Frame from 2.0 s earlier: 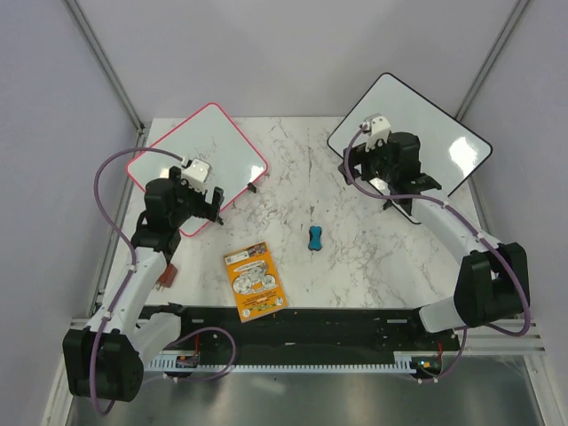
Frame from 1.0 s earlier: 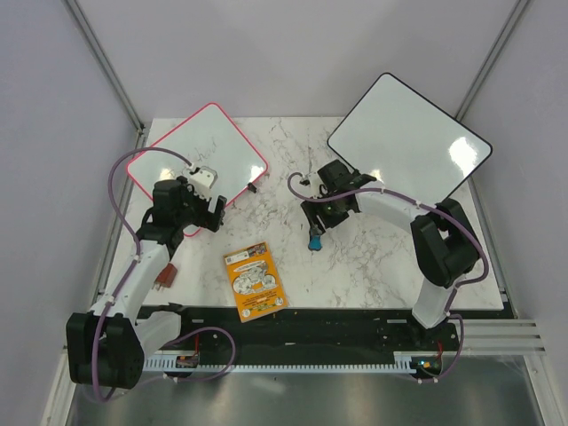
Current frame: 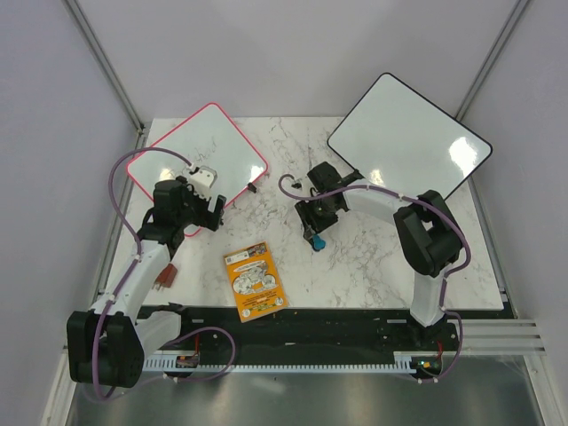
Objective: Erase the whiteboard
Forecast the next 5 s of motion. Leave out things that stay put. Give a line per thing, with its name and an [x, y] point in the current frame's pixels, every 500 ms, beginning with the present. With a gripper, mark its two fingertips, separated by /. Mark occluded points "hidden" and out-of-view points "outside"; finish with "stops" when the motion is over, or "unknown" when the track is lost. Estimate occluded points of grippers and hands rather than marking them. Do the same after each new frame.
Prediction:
blue bone-shaped eraser: [316, 239] [316, 239] [317, 239] [302, 215] [277, 192] [268, 185] [261, 171] [258, 168] [258, 168] [262, 173] [265, 178]
robot's left gripper: [195, 199]/[222, 212] [193, 198]/[220, 210] [182, 195]/[210, 206] [141, 183]/[174, 186] [115, 200]/[146, 195] [129, 203]/[153, 199] [135, 198]/[154, 195] [136, 193]/[153, 190] [144, 183]/[160, 183] [154, 181]/[163, 181] [157, 182]/[164, 182]
robot's right gripper: [307, 237]/[318, 231] [313, 236]/[320, 231] [312, 236]/[319, 230] [299, 214]/[305, 209] [268, 180]/[274, 176] [263, 181]/[269, 177] [256, 163]/[262, 159] [254, 164]/[260, 160] [254, 162]/[260, 158] [259, 169]/[265, 165] [262, 172]/[267, 168]

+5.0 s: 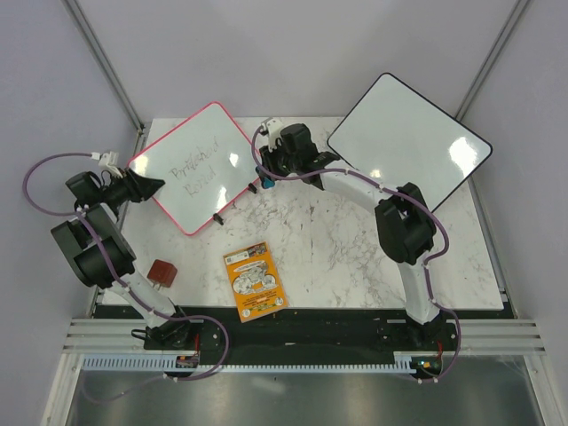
blue bone-shaped eraser: [265, 178] [268, 178] [269, 181] [267, 184] [276, 194] [285, 210] [282, 217] stops
robot's left gripper: [157, 182]/[164, 182] [160, 184]/[166, 185] [174, 197]/[179, 199] [180, 200]/[183, 202] [180, 201]/[183, 203] stops
robot's right gripper: [261, 172]/[267, 168] [264, 172]/[269, 168] [265, 175]/[270, 171] [263, 177]/[269, 173] [271, 188]/[276, 183] [279, 203]/[287, 195] [283, 201]/[300, 187] [340, 172]/[369, 164] [383, 197]/[414, 197] [388, 205]/[418, 206] [389, 201]/[418, 204]

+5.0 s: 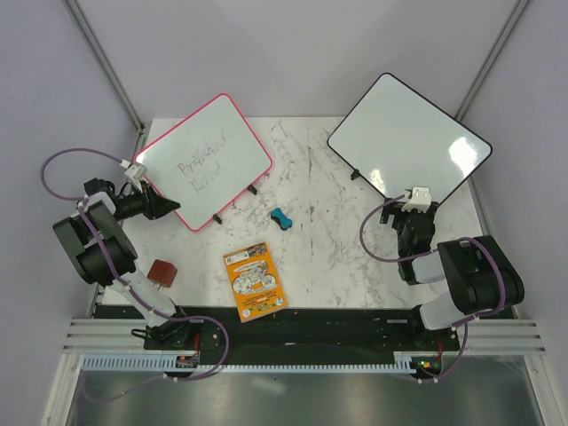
robot's left gripper: [177, 204]/[180, 206] [178, 206]/[180, 208] [177, 206]/[180, 208] [175, 206]/[178, 208] [172, 206]/[177, 208] [172, 206]/[176, 208] [172, 206]/[176, 209] [172, 208]/[177, 211] [172, 209]/[177, 211] [171, 209]/[177, 212] [164, 205]/[176, 211]
robot's right gripper: [389, 201]/[418, 204] [389, 201]/[419, 204] [389, 201]/[419, 204] [389, 201]/[419, 204] [392, 200]/[421, 204] [389, 181]/[419, 187] [316, 180]/[343, 175] [273, 214]/[294, 201] [277, 218]/[287, 211] stops

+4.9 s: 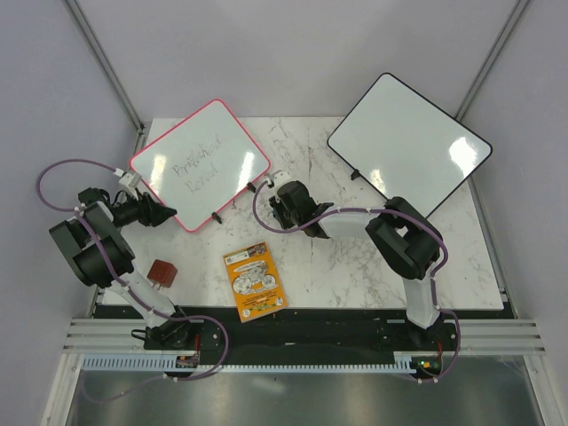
blue bone-shaped eraser: [281, 218] [278, 212] [275, 206] [265, 188] [250, 171] [233, 169] [210, 174] [194, 185] [212, 171] [222, 162] [200, 184]
robot's left gripper: [167, 207]/[176, 212] [161, 200]/[173, 205] [154, 183]/[165, 185] [160, 180]/[162, 180] [164, 184]/[164, 184] [168, 182]/[168, 182] [168, 184]/[168, 184] stops
robot's right gripper: [279, 216]/[284, 212] [278, 215]/[283, 211] [275, 211]/[281, 208] [262, 192]/[268, 189] [247, 174]/[253, 171] [232, 177]/[238, 174] [213, 177]/[219, 173] [182, 193]/[188, 189] [216, 174]/[222, 173] [222, 160]/[228, 158] [192, 192]/[197, 189]

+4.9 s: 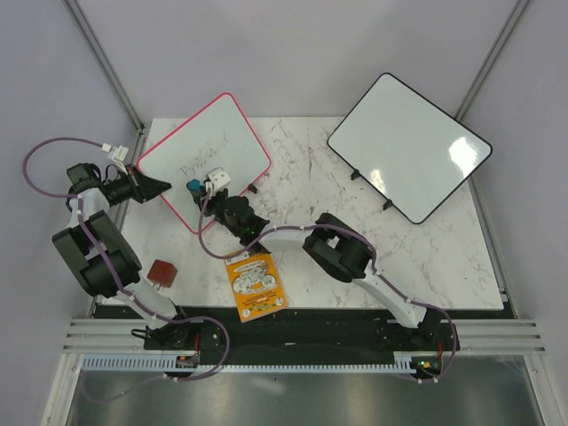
blue bone-shaped eraser: [195, 188] [217, 168] [225, 158] [215, 183] [207, 210] [205, 202] [198, 183] [187, 170] [184, 167] [186, 160] [199, 148]
robot's right gripper: [192, 192]/[198, 188] [211, 175]/[217, 173] [225, 152]/[232, 150] [210, 188]/[216, 185] [206, 219]/[211, 215] [206, 210]/[211, 206] [196, 180]/[202, 177] [184, 174]/[189, 170] [177, 178]/[182, 173] [181, 174]/[187, 170] [196, 147]/[202, 145]

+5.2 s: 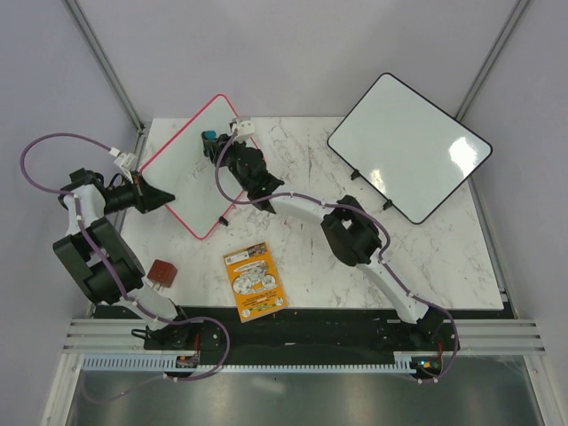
blue bone-shaped eraser: [209, 139] [254, 134] [241, 151] [224, 153] [194, 170] [178, 184] [208, 149] [211, 151] [183, 180] [190, 158] [217, 145]
robot's right gripper: [209, 140]/[215, 139] [251, 136]/[256, 136] [238, 158]/[244, 156] [222, 155]/[227, 152] [193, 174]/[198, 169] [175, 189]/[179, 184] [205, 150]/[211, 147] [210, 158]/[215, 154] [178, 190]/[182, 185] [189, 163]/[194, 160] [218, 143]/[224, 141]

